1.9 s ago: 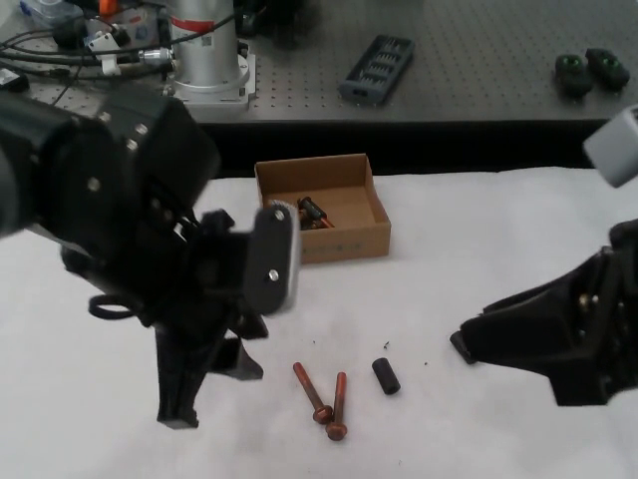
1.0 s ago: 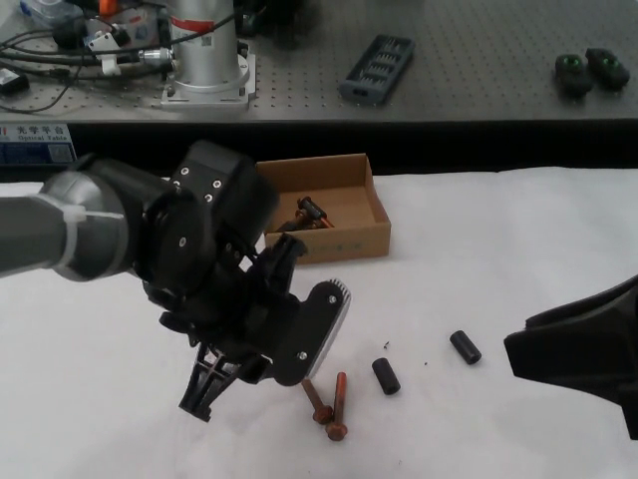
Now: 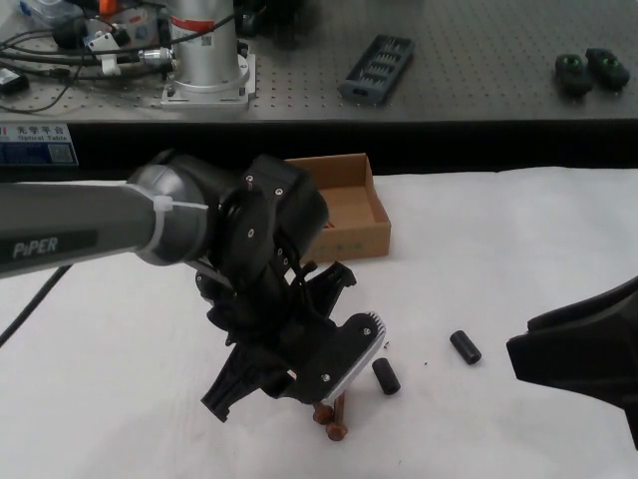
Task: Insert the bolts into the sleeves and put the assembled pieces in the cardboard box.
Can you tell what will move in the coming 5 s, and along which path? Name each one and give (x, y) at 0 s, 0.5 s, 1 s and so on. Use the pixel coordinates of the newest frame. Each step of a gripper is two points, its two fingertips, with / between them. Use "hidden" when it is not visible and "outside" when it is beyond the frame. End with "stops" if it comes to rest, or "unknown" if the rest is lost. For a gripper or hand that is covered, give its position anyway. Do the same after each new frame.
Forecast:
rusty bolt: (313, 395) hidden hidden hidden (364, 462) (371, 469) stops
rusty bolt: (338, 409) (338, 409) (338, 409) (349, 411) (365, 409) (372, 409) stops
robot's left gripper: (329, 369)/(308, 393) (320, 389)/(299, 411) (326, 390)/(304, 410) (337, 411)/(323, 424) (336, 420)/(335, 437) (395, 431)/(407, 433) (430, 370)/(441, 368) (372, 378)/(397, 378) (372, 364)/(398, 358) (374, 364)/(402, 359) (371, 356)/(399, 350)
robot's right gripper: (528, 344)/(546, 329) (536, 347)/(553, 331) (541, 346)/(558, 330) (547, 362)/(564, 346) (548, 364)/(565, 348) (554, 363)/(571, 347) (555, 369)/(572, 355) (546, 344)/(564, 332) (539, 322)/(557, 313) stops

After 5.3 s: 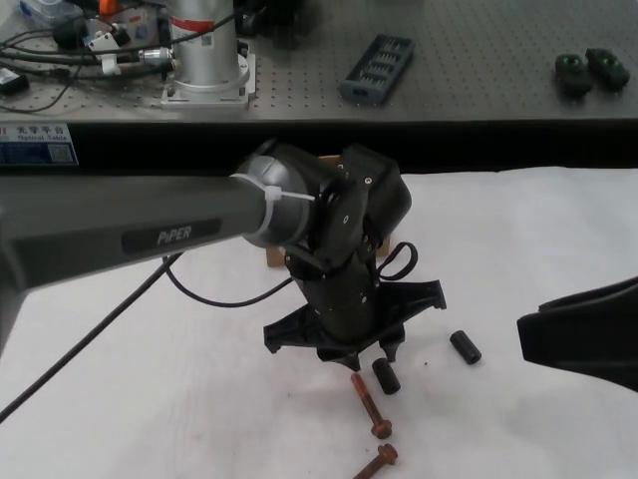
black sleeve: (386, 376) (387, 377) (387, 377) (388, 377) (386, 378) (382, 378) (404, 350) (363, 259) (269, 140) (179, 255) (161, 265)
robot's left gripper: (366, 362)/(394, 355) (390, 371)/(418, 362) (385, 394)/(413, 384) (381, 385)/(408, 376) (380, 391)/(407, 382) (383, 390)/(399, 385) (406, 380)/(423, 378) (362, 205)/(378, 206) (243, 137)/(259, 144) (171, 253)/(186, 265) (136, 309)/(151, 322)
robot's right gripper: (539, 323)/(557, 314) (563, 310)/(580, 301) (596, 321)/(615, 311) (613, 360)/(632, 349) outside outside outside (615, 333)/outside (449, 384)/(474, 390) (437, 371)/(461, 384) (421, 448)/(438, 469)

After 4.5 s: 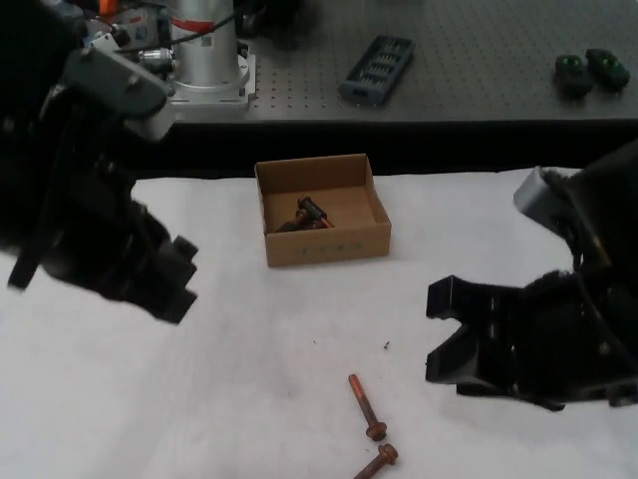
rusty bolt: (371, 469) (364, 466) (358, 463) (351, 460) (351, 458) (344, 451) (331, 451) (338, 460) (357, 457) (377, 406) (388, 354)
rusty bolt: (367, 410) (366, 409) (366, 408) (365, 407) (365, 407) (365, 406) hidden hidden (359, 394) stops
black sleeve: (179, 255) (161, 265) (142, 274) (124, 283) (117, 276) (113, 271) (107, 267) (104, 263) (113, 274) (160, 329) (205, 379)
robot's left gripper: (171, 253)/(186, 265) (136, 309)/(151, 322) (111, 287)/(128, 301) (106, 286)/(124, 300) (94, 275)/(112, 290) (94, 275)/(112, 290) (88, 271)/(106, 286) (82, 267)/(101, 282) (90, 268)/(108, 282) (162, 259)/(179, 268) (189, 377)/(203, 386)
robot's right gripper: (437, 371)/(461, 384) (421, 448)/(438, 469) (386, 465)/outside (361, 443)/(377, 465) (375, 452)/(390, 475) (354, 427)/(367, 449) (343, 438)/(352, 452) (349, 451)/(360, 461) (369, 445)/(382, 449) (395, 350)/(408, 350) (393, 324)/(405, 323)

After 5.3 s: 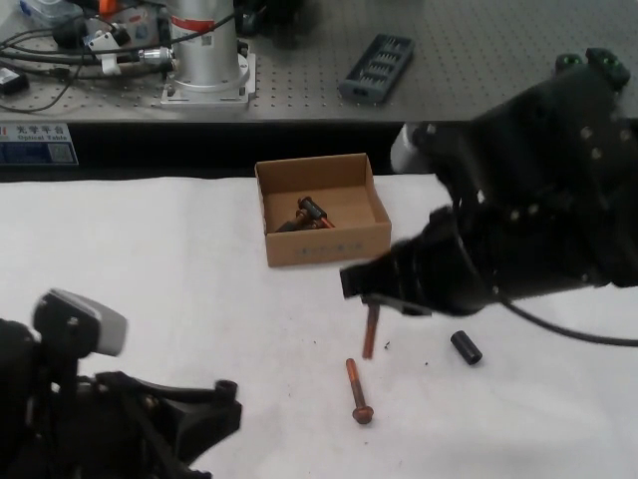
rusty bolt: (372, 321) (356, 281) (355, 312) (356, 312) (351, 328) (350, 324) (348, 320) (349, 319) (351, 319) (350, 326) (346, 336)
black sleeve: (223, 400) (288, 403) (303, 376) (337, 419) (347, 397) (346, 392) (345, 386) (346, 383) (347, 377) (346, 367) (344, 354)
robot's left gripper: (206, 397)/(219, 405) (281, 411)/(293, 419) (295, 378)/(307, 386) (325, 414)/(336, 426) (344, 396)/(355, 407) (339, 402)/(351, 413) (337, 391)/(349, 401) (341, 391)/(352, 401) (340, 388)/(352, 397) (343, 378)/(355, 388) (350, 379)/(361, 389)
robot's right gripper: (370, 264)/(382, 263) (361, 248)/(372, 246) (358, 277)/(369, 274) (357, 281)/(367, 277) (353, 295)/(363, 292) (350, 281)/(360, 277) (351, 284)/(361, 281) stops

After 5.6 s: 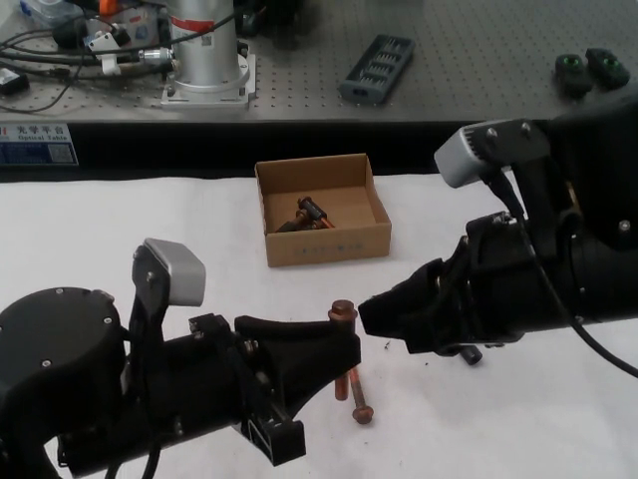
rusty bolt: (342, 348) (326, 249) (310, 150) (310, 178) (309, 205) (305, 219) (298, 223) stops
black sleeve: (342, 338) (326, 241) (310, 143) (310, 173) (311, 203) (306, 218) (299, 223) stops
robot's left gripper: (339, 343)/(350, 353) (331, 268)/(344, 274) (307, 162)/(320, 164) (327, 162)/(339, 163) (313, 195)/(325, 196) (303, 184)/(329, 187) (278, 193)/(296, 201) (217, 215)/(234, 226) (208, 184)/(220, 193) (210, 186)/(222, 195) (176, 189)/(188, 200)
robot's right gripper: (373, 309)/(402, 296) (446, 297)/(473, 289) (560, 227)/(584, 219) outside outside outside (546, 301)/(566, 297) (425, 370)/(440, 369) (367, 401)/(383, 400) (360, 382)/(375, 381) (351, 381)/(373, 379)

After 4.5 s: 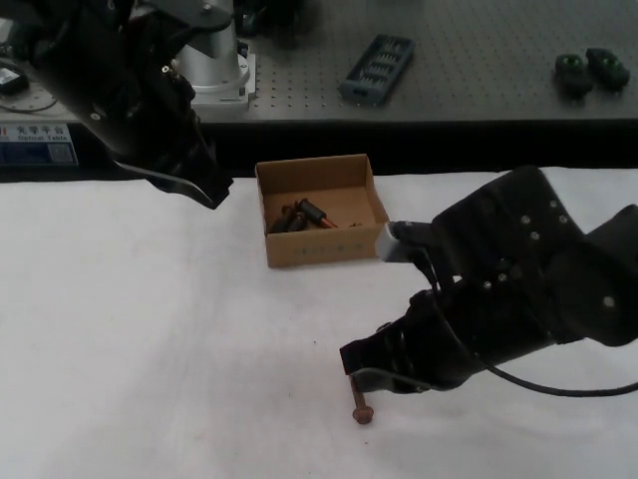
rusty bolt: (359, 394) (359, 394) (373, 401) (421, 449) (400, 477) (400, 477) hidden hidden (400, 477) stops
robot's left gripper: (210, 186)/(222, 195) (176, 189)/(188, 200) (169, 172)/(181, 183) (167, 167)/(180, 179) (167, 167)/(179, 179) (225, 220)/(231, 233) (338, 371)/(337, 402) (413, 437)/(403, 476) (351, 404)/(349, 431) (339, 406)/(338, 432) (373, 436)/(373, 462)
robot's right gripper: (360, 382)/(375, 381) (351, 381)/(373, 379) (374, 417)/(389, 414) (438, 474)/(447, 461) outside/(434, 450) (464, 372)/(484, 359) (538, 276)/(562, 269) (560, 264)/(585, 257) (543, 361)/(566, 355) (493, 411)/(515, 411) (495, 438)/(517, 437)

